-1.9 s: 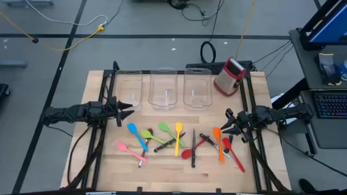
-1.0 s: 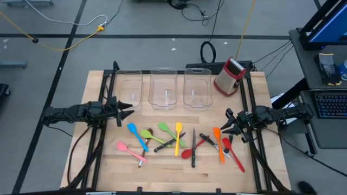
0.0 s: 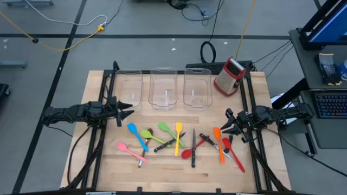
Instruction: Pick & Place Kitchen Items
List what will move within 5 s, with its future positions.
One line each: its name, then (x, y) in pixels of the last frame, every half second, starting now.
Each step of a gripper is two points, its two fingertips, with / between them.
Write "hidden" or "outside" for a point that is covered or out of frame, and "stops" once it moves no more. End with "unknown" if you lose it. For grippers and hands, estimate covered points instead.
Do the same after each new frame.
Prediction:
robot's left gripper: (133, 106)/(134, 111) (133, 106)/(134, 111) (131, 100)/(133, 107) (131, 98)/(134, 105) (131, 96)/(133, 104) (147, 113)/(147, 121) (147, 142)/(147, 148) (153, 147)/(154, 152) (145, 155)/(151, 156) (136, 158)/(143, 157) (129, 155)/(136, 153)

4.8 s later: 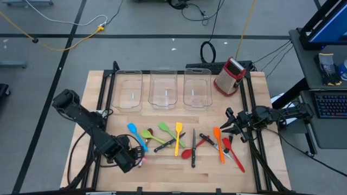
robot's left gripper: (129, 158)/(137, 157) (125, 153)/(133, 154) (120, 155)/(128, 154) (119, 156)/(127, 155) (125, 154)/(132, 152) (125, 156)/(133, 153) (126, 154)/(133, 151) (127, 152)/(134, 149) (125, 150)/(131, 148) (127, 149)/(128, 148) (127, 146)/(127, 146)

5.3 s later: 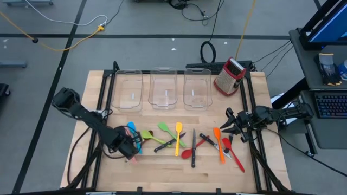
pink silicone spoon: (131, 146) (136, 144) (149, 137) (162, 126) (172, 122) (183, 118) (188, 115) stops
robot's left gripper: (128, 143)/(129, 142) (133, 143)/(133, 143) (152, 134)/(152, 134) (163, 123)/(163, 123) (175, 120)/(175, 120) (188, 118)/(188, 118) stops
robot's right gripper: (221, 132)/(219, 130) (221, 132)/(220, 130) (218, 118)/(218, 117) (218, 113)/(217, 112) (218, 117)/(217, 115) (209, 121)/(208, 119) (200, 126)/(197, 119) (190, 129)/(188, 121) (186, 130)/(184, 123) (185, 127)/(185, 126) (185, 127)/(185, 127)

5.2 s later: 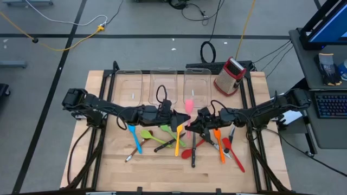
pink silicone spoon: (189, 117) (188, 115) (192, 100) (197, 84) (198, 81) (197, 84) (198, 87) (199, 89) (199, 91) stops
robot's left gripper: (190, 115)/(191, 117) (183, 126)/(186, 132) (167, 114)/(174, 120) (156, 104)/(163, 110) (147, 100)/(152, 105) (145, 94)/(150, 100) stops
robot's right gripper: (185, 128)/(185, 127) (185, 124)/(185, 123) (191, 105)/(192, 105) (194, 90)/(194, 90) (195, 87)/(195, 87) (195, 91)/(196, 90) (199, 94)/(199, 93) (199, 96)/(200, 96) (198, 96)/(200, 96) (196, 95)/(198, 95) (189, 93)/(192, 92)

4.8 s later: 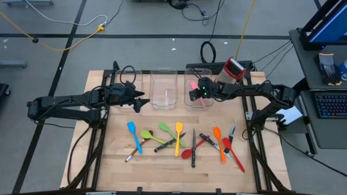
robot's left gripper: (145, 94)/(150, 100) (146, 97)/(150, 104) (146, 100)/(150, 107) (147, 103)/(150, 110) (148, 111)/(151, 118) (152, 114)/(154, 119) (152, 133)/(157, 135) (130, 142)/(140, 140) (129, 141)/(139, 139) stops
robot's right gripper: (192, 92)/(195, 91) (186, 97)/(188, 96) (193, 109)/(194, 107) (203, 124)/(203, 124) (206, 133)/(206, 133) (211, 130)/(211, 130) (217, 127)/(217, 127) stops

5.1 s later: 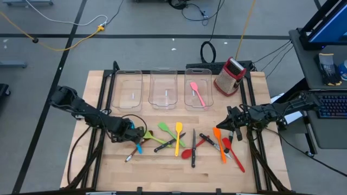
blue silicone spatula: (135, 137) (133, 138) (130, 137) (132, 134) (137, 132) (146, 127) (159, 117) (165, 116) (177, 114) (181, 114) (185, 113)
robot's left gripper: (128, 139)/(138, 137) (128, 138)/(134, 137) (130, 136)/(131, 136) (134, 132)/(134, 132) (135, 134)/(136, 134) (151, 127)/(152, 127) (161, 115)/(162, 115) (168, 115)/(168, 115) (181, 114)/(181, 114) (189, 113)/(189, 113) (189, 113)/(189, 113)
robot's right gripper: (217, 127)/(217, 127) (217, 127)/(217, 127) (217, 127)/(217, 127) (217, 127)/(217, 127) (217, 127)/(217, 127) (214, 126)/(214, 126) (207, 128)/(206, 125) (203, 130)/(201, 124) (198, 125)/(196, 118) (195, 125)/(192, 117) (190, 124)/(188, 115)

